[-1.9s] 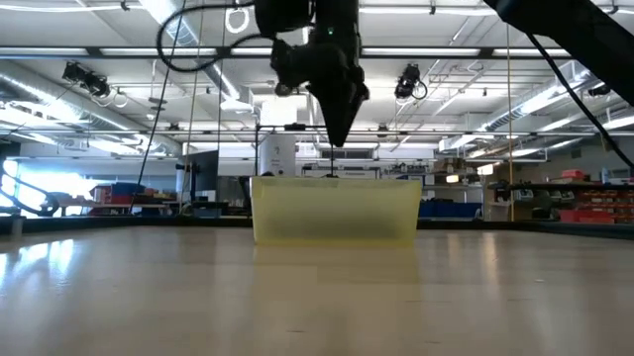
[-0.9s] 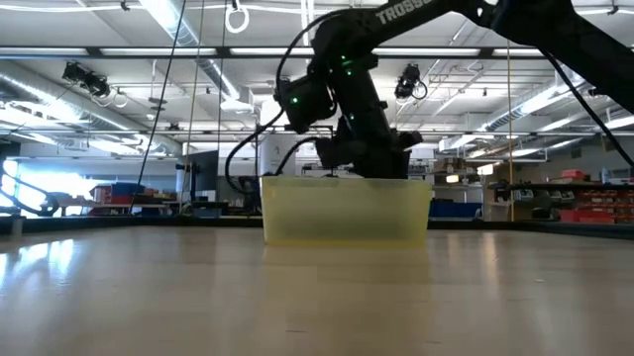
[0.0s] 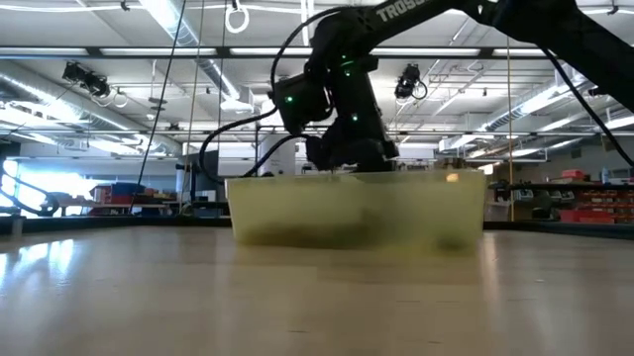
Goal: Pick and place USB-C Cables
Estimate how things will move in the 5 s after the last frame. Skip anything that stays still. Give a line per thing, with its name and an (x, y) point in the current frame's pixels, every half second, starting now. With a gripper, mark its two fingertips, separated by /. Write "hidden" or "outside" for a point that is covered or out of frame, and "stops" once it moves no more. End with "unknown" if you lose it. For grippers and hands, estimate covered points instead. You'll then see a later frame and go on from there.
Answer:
translucent yellow plastic bin: (356, 211) (310, 205) (300, 203) (302, 205) (306, 209) stops
robot's left gripper: outside outside outside outside outside (112, 21)/(107, 13) (77, 47)/(73, 42) (55, 59)/(55, 59) (125, 38)/(125, 38) (146, 54)/(146, 54) (142, 76)/(142, 76)
robot's right gripper: (391, 215)/(391, 215) (336, 196)/(336, 196) (323, 195)/(323, 195) (322, 212)/(322, 212) (313, 192)/(313, 193) (324, 51)/(326, 53) outside outside outside outside outside

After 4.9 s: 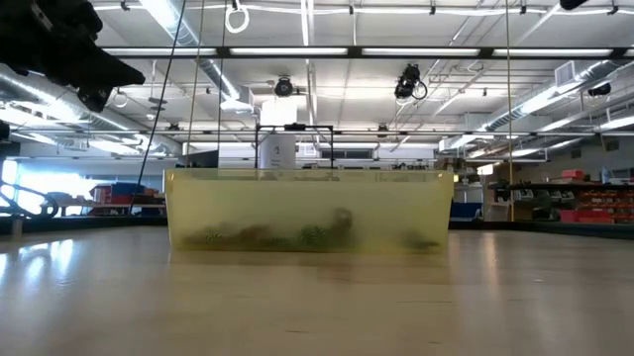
robot's left gripper: (143, 77)/(143, 77) (161, 94)/(161, 94) (166, 112)/(166, 112) stops
robot's right gripper: outside outside (574, 11)/(568, 15) (553, 52)/(549, 54) stops

